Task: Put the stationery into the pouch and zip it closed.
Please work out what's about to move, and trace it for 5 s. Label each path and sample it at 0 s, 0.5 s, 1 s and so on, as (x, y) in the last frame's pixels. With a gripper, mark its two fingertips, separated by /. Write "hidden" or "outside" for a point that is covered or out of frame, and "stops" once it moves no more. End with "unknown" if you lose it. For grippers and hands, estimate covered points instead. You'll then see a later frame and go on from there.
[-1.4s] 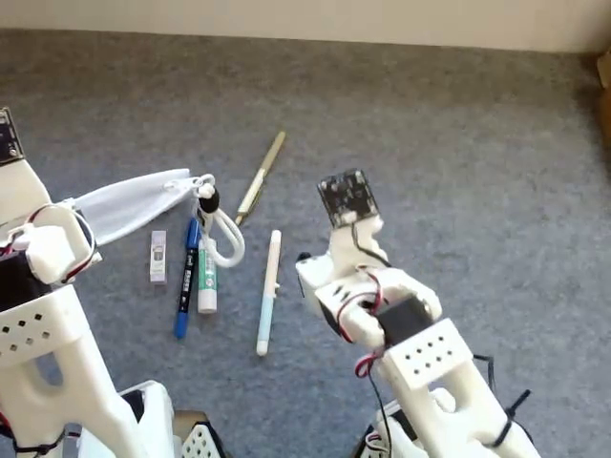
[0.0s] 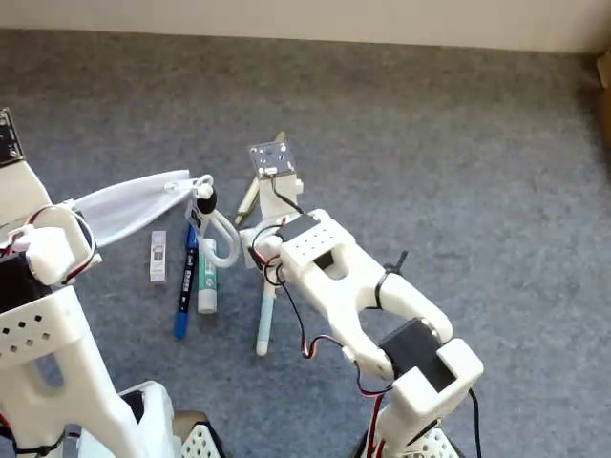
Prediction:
pastel pink and blue pen: (269, 293) (273, 293) (277, 293) (282, 294) (290, 297) (295, 298) (297, 289) (280, 257) (246, 207) (211, 156) (176, 144)
right gripper: (260, 266)/(295, 261) (264, 260)/(291, 257) (268, 254)/(288, 252) (274, 249)/(288, 248) (279, 248)/(295, 247) (285, 247)/(301, 245) (288, 236)/(305, 235) (275, 206)/(292, 205) (242, 155)/(263, 152) (210, 103)/(235, 99) (180, 94)/(211, 85)

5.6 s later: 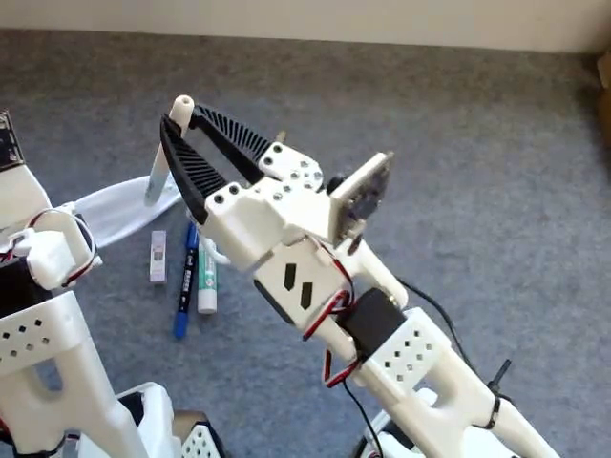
pastel pink and blue pen: (167, 151) (150, 168) (130, 197) (111, 225) (107, 231) stops
beige and gold pen: (261, 178) (261, 178) (261, 178) (261, 178) (261, 178) (261, 178) (261, 178) (260, 178) (259, 178) (260, 181) (268, 197)
right gripper: (165, 117)/(195, 108) (140, 143)/(163, 132) (146, 154)/(172, 136) (152, 166)/(181, 140) (194, 152)/(226, 135) (238, 136)/(273, 131) (249, 142)/(286, 137) (252, 150)/(284, 146) (256, 158)/(282, 154) (259, 167)/(280, 164) (262, 183)/(279, 180)

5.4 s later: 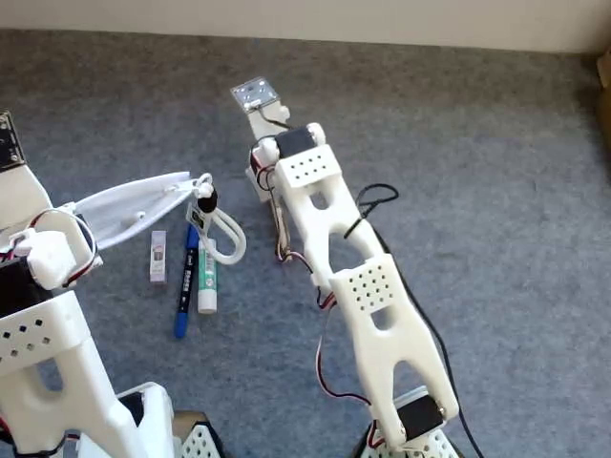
beige and gold pen: (275, 209) (284, 221) (277, 199) (270, 177) (262, 145) (244, 137) (209, 165) (182, 186) (183, 200) (181, 206) (170, 200)
right gripper: (264, 196)/(278, 192) (273, 210)/(286, 205) (264, 186)/(278, 180) (255, 162)/(270, 156) (246, 131)/(264, 123) (226, 123)/(246, 115) (188, 153)/(211, 141) (160, 174)/(185, 157) (164, 197)/(188, 178) (165, 211)/(189, 190) (153, 203)/(180, 184)

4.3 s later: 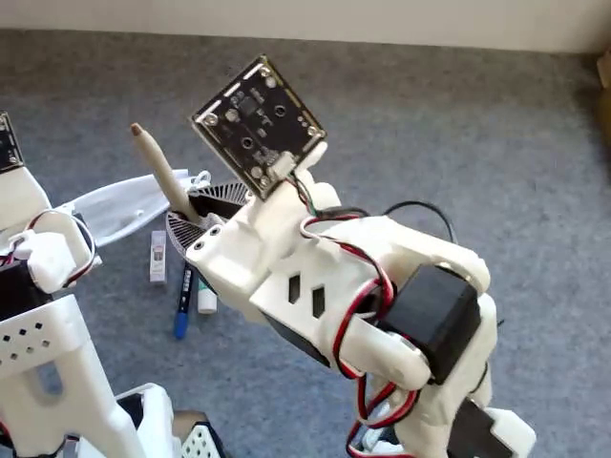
beige and gold pen: (185, 209) (174, 202) (164, 196) (153, 189) (114, 218) (83, 240) (126, 206) (184, 151) (167, 140) (125, 175) (107, 206)
right gripper: (169, 214)/(192, 193) (158, 206)/(184, 186) (147, 198)/(175, 180) (136, 191)/(167, 174) (98, 223)/(118, 203) (69, 248)/(78, 227) (113, 209)/(129, 195) (173, 147)/(199, 141) (156, 132)/(180, 124) (114, 172)/(132, 161) (118, 188)/(140, 168)

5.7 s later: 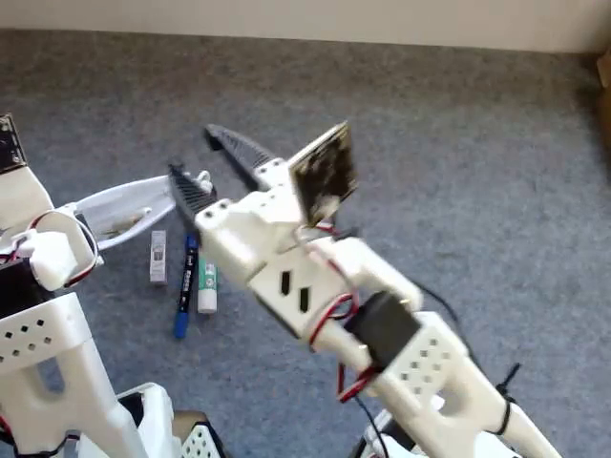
white mesh zipper pouch: (127, 210) (102, 205) (88, 202) (88, 203) (88, 203) (88, 204) (89, 204) (94, 206) (96, 205) (100, 205) (104, 205)
pastel pink and blue pen: (111, 227) hidden hidden hidden hidden hidden hidden (79, 226) (80, 225) (83, 225) (88, 225)
beige and gold pen: (109, 230) hidden hidden hidden hidden hidden hidden (79, 232) (80, 232) (83, 231) (86, 229)
green and white glue stick: (207, 276) (207, 276) (207, 276) (208, 276) (209, 276) (225, 284) (252, 297) (280, 309) (287, 310) hidden hidden
left gripper: (72, 219)/(81, 219) (50, 223)/(59, 222) (36, 226)/(46, 224) (36, 226)/(46, 224) (36, 226)/(46, 224) (36, 226)/(46, 224) (36, 226)/(46, 224) (40, 224)/(50, 222) (41, 223)/(51, 221) (45, 222)/(54, 220) (49, 220)/(59, 218)
right gripper: (172, 165)/(207, 129) (215, 221)/(248, 202) (234, 258)/(266, 251) (217, 269)/(249, 261) (200, 279)/(233, 272) (211, 289)/(240, 281) (240, 299)/(262, 289) (265, 310)/(285, 298) (272, 311)/(292, 298) (257, 312)/(275, 297) (236, 314)/(253, 297)

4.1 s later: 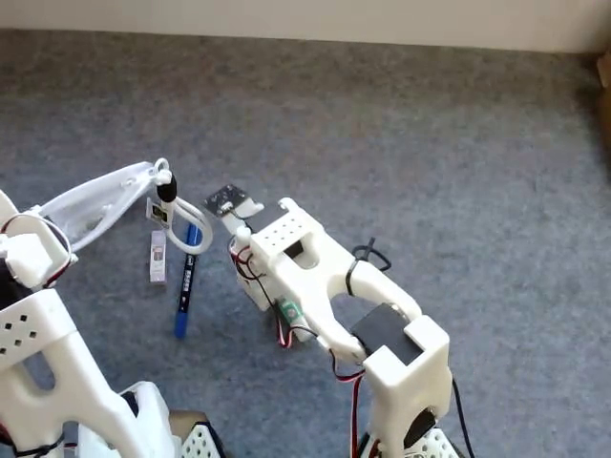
white mesh zipper pouch: (96, 205) (101, 205) (105, 204) (109, 205) (115, 207) (121, 209) (121, 209) (122, 210) (123, 211) stops
pastel pink and blue pen: (80, 225) (84, 225) (88, 225) (93, 224) (97, 225) (101, 225) (101, 225) (102, 226) (102, 227) (103, 229) hidden
beige and gold pen: (80, 232) (84, 230) (87, 229) (91, 228) (94, 227) (98, 226) (98, 226) (99, 227) (100, 228) (101, 230) hidden
green and white glue stick: (287, 309) hidden hidden hidden hidden (164, 205) (134, 185) (124, 181) (127, 188) (130, 195) (125, 207)
left gripper: (41, 223)/(51, 221) (45, 221)/(55, 219) (50, 219)/(59, 217) (55, 217)/(64, 216) (61, 217)/(70, 216) (67, 217)/(76, 216) stops
right gripper: (273, 311)/(292, 298) (253, 313)/(271, 297) (232, 314)/(249, 297) (209, 306)/(227, 286) (173, 254)/(200, 232) (137, 203)/(174, 178) (109, 181)/(144, 158) (100, 177)/(134, 155) (104, 185)/(137, 163) (107, 192)/(140, 172) (111, 200)/(136, 176)

